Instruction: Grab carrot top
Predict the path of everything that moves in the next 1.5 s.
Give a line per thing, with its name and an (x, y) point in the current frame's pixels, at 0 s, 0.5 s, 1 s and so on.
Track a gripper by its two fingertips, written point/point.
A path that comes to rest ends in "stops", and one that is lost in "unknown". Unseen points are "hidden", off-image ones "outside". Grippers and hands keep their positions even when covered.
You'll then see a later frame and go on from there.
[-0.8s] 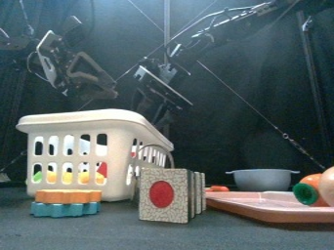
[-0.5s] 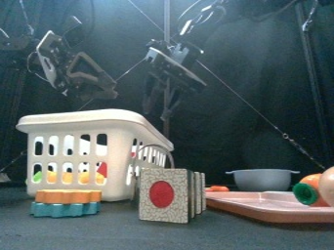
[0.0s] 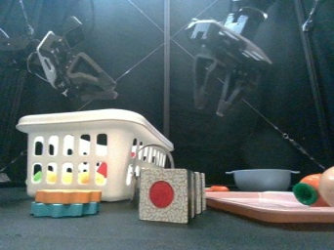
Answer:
right gripper: (199, 108)/(221, 115) (266, 134)/(291, 140) (292, 164)/(319, 169) (303, 194)/(330, 196)

